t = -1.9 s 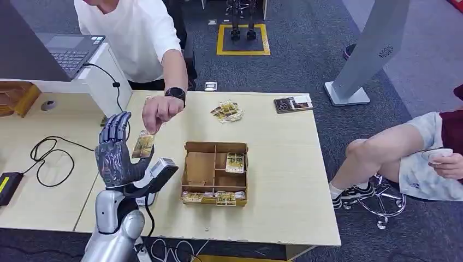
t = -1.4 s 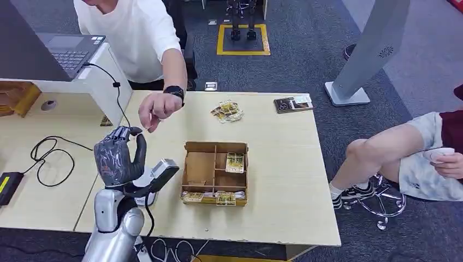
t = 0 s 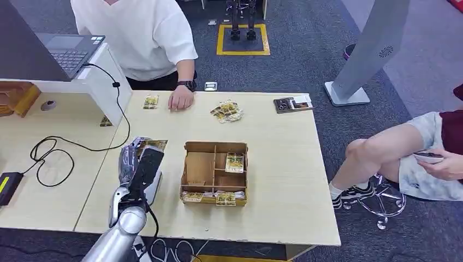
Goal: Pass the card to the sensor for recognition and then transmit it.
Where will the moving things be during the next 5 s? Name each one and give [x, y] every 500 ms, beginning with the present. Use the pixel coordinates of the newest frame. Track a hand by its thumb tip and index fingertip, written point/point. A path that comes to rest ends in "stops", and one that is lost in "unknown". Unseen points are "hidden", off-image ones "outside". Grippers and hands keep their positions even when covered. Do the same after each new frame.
yellow picture card: [153, 145] [156, 150] [144, 151] [138, 155] [131, 157] [129, 162] [130, 167] [131, 169] [134, 166] [142, 150] [144, 139]
grey card reader: [143, 188] [143, 188] [143, 188] [143, 188] [143, 188] [143, 188] [144, 190] [145, 192] [146, 190] [146, 181] [143, 171]
white handheld controller: [429, 157] [428, 165] [431, 173] [427, 178] [423, 182] [421, 186] [420, 188] [419, 187] [423, 179] [437, 159] [424, 143]
robot hand: [148, 147]/[147, 140] [153, 149]/[150, 143] [148, 150]/[146, 144] [142, 155]/[140, 149] [138, 155]/[135, 150] [137, 160]/[135, 154] [138, 165]/[136, 160] [140, 167]/[138, 160] [142, 164]/[140, 158] [148, 151]/[146, 145] [148, 139]/[147, 134]
man's right-side hand with wristwatch: [170, 106]/[174, 110] [169, 107]/[173, 111] [169, 108]/[173, 111] [169, 107]/[173, 111] [169, 108]/[173, 111] [169, 107]/[173, 111] [169, 107]/[173, 111] [166, 119]/[170, 124] [155, 163]/[160, 172] [151, 158]/[158, 172] [150, 147]/[156, 162]
seated operator's hand: [430, 151]/[417, 164] [429, 157]/[420, 171] [431, 165]/[423, 179] [427, 170]/[421, 185] [423, 174]/[418, 188] [421, 178]/[423, 191] [420, 181]/[420, 193] [419, 180]/[418, 192] [424, 172]/[418, 185] [443, 157]/[433, 165] [432, 142]/[418, 148]

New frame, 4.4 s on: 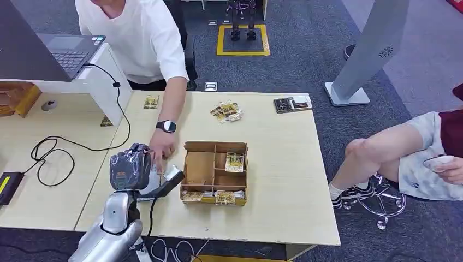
yellow picture card: [141, 152] [144, 141] [145, 130] [152, 118] [157, 115] [155, 117] [153, 117] [151, 117] [145, 121] [139, 125] [133, 130]
grey card reader: [147, 182] [143, 173] [145, 166] [145, 166] [145, 166] [145, 166] [145, 166] [145, 166] [144, 168] [143, 171] [143, 173]
white handheld controller: [438, 162] [428, 146] [407, 132] [388, 125] [380, 128] [378, 132] [378, 134] [377, 136] [376, 146] [375, 156] [374, 165]
robot hand: [148, 153]/[146, 148] [148, 141]/[147, 136] [150, 130]/[148, 125] [157, 119]/[156, 114] [163, 117]/[162, 111] [162, 118]/[160, 112] [159, 119]/[157, 113] [158, 119]/[156, 113] [152, 123]/[150, 116] [146, 126]/[144, 120] [141, 130]/[139, 124]
man's right-side hand with wristwatch: [151, 160]/[159, 173] [150, 150]/[156, 165] [156, 138]/[159, 150] [175, 124]/[178, 129] [178, 120]/[182, 125] stops
seated operator's hand: [444, 159]/[434, 169] [437, 145]/[423, 151] [414, 132]/[400, 136] [395, 125]/[382, 129] [387, 127]/[375, 132] [386, 130]/[373, 136] [386, 132]/[373, 138] [383, 135]/[371, 141] [383, 143]/[371, 151] [383, 152]/[371, 160] [383, 160]/[371, 169]

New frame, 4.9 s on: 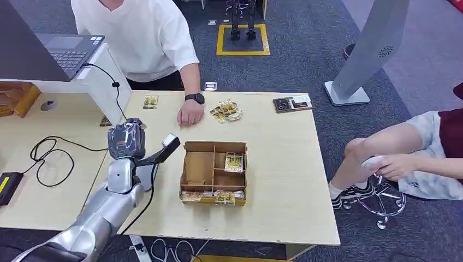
yellow picture card: [134, 128] [130, 136] [127, 144] [128, 149] [129, 148] [128, 145] [133, 147] [136, 148] [135, 149] [138, 143] [146, 133]
grey card reader: [143, 173] [143, 173] [143, 173] [143, 172] [148, 167] [139, 157] stops
white handheld controller: [374, 164] [376, 170] [379, 176] [383, 175] [390, 171] [394, 172] [392, 175] [389, 176] [388, 170] [388, 157] [382, 145]
robot hand: [142, 129]/[140, 122] [138, 137]/[136, 130] [136, 144]/[134, 138] [136, 149]/[134, 143] [138, 147]/[137, 141] [137, 144]/[136, 138] [142, 145]/[141, 138] [145, 147]/[145, 140] [145, 147]/[145, 140] [147, 142]/[146, 136] [154, 133]/[152, 126]
man's right-side hand with wristwatch: [178, 121]/[182, 126] [178, 121]/[182, 126] [175, 125]/[179, 129] [161, 139]/[166, 143] [145, 148]/[153, 153] [142, 139]/[151, 148] [160, 125]/[166, 133] [171, 117]/[174, 124] stops
seated operator's hand: [383, 159]/[370, 168] [385, 165]/[375, 174] [387, 169]/[378, 179] [391, 169]/[382, 179] [397, 165]/[389, 175] [401, 166]/[393, 174] [399, 169]/[390, 178] [396, 170]/[386, 180] [396, 165]/[384, 175] [395, 154]/[383, 162] [388, 143]/[375, 150]

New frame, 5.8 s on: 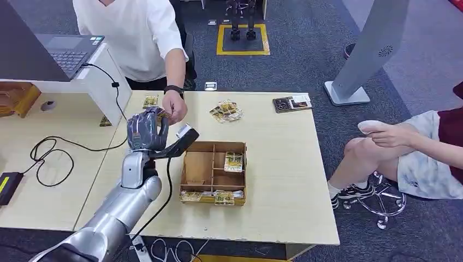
yellow picture card: [159, 116] [159, 115] [146, 96] [136, 98] stops
white handheld controller: [372, 127] [385, 131] [412, 137] [428, 137] [448, 140] [455, 144] [460, 147] [457, 146] [451, 144] [447, 143] [442, 143]
robot hand: [164, 117]/[161, 111] [173, 132]/[162, 102] [178, 139]/[161, 101] [177, 145]/[160, 106] [181, 159]/[166, 123] [180, 173]/[170, 140] [179, 187]/[172, 159] [175, 201]/[173, 176] [175, 211]/[178, 185] [180, 215]/[188, 189] [187, 214]/[200, 188]
man's right-side hand with wristwatch: [166, 114]/[169, 123] [166, 107]/[168, 112] [151, 88]/[151, 92] [142, 88]/[145, 94] [146, 101]/[149, 108] [151, 101]/[156, 108] [158, 99]/[163, 105] [161, 99]/[165, 104] stops
seated operator's hand: [376, 126]/[362, 131] [389, 130]/[375, 134] [414, 136]/[400, 137] [432, 138]/[419, 139] [452, 141]/[439, 148] [459, 144]/[448, 153] [462, 146]/[454, 156] [459, 145]/[450, 155] [454, 141]/[442, 151] [448, 139]/[436, 147] [444, 139]/[432, 146]

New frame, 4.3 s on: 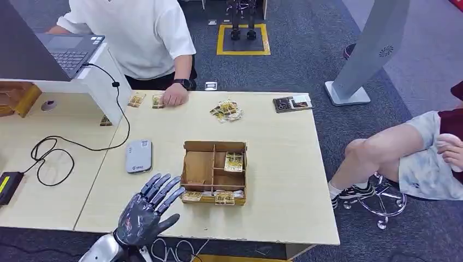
yellow picture card: [192, 196] [192, 196] [192, 196] [192, 196] hidden hidden hidden hidden hidden [187, 181] [186, 154]
white handheld controller: [449, 143] [444, 143] [442, 142] [439, 144] [438, 145] [439, 145] [441, 145] [443, 138] [446, 131] [443, 124] [419, 117]
robot hand: [178, 216]/[184, 189] [184, 215]/[195, 188] [187, 210]/[201, 184] [188, 209]/[205, 184] [188, 209]/[204, 188] [189, 206]/[200, 192] [190, 203]/[195, 195] [188, 198]/[193, 192] [186, 194]/[190, 188] [185, 185]/[188, 179] [186, 156]/[189, 149]
man's right-side hand with wristwatch: [161, 101]/[166, 106] [161, 101]/[166, 106] [161, 101]/[166, 106] [161, 101]/[166, 106] [161, 101]/[166, 106] [161, 101]/[166, 105] [161, 101]/[166, 105] [161, 97]/[164, 101] [160, 93]/[163, 97] [162, 90]/[164, 95] [174, 96]/[180, 106]
seated operator's hand: [450, 139]/[438, 148] [446, 139]/[434, 147] [444, 139]/[431, 145] [441, 140]/[428, 145] [439, 141]/[426, 146] [441, 141]/[427, 146] [442, 141]/[428, 146] [445, 135]/[431, 140] [448, 129]/[434, 133] [446, 122]/[431, 127] [423, 116]/[408, 119]
man's left-side hand: outside outside [17, 6]/[10, 1] [17, 5]/[10, 1] [18, 6]/[10, 2] [19, 8]/[10, 2] [20, 10]/[10, 2] [23, 11]/[18, 11] [27, 13]/[27, 21] [31, 13]/[34, 27] [36, 9]/[36, 22]

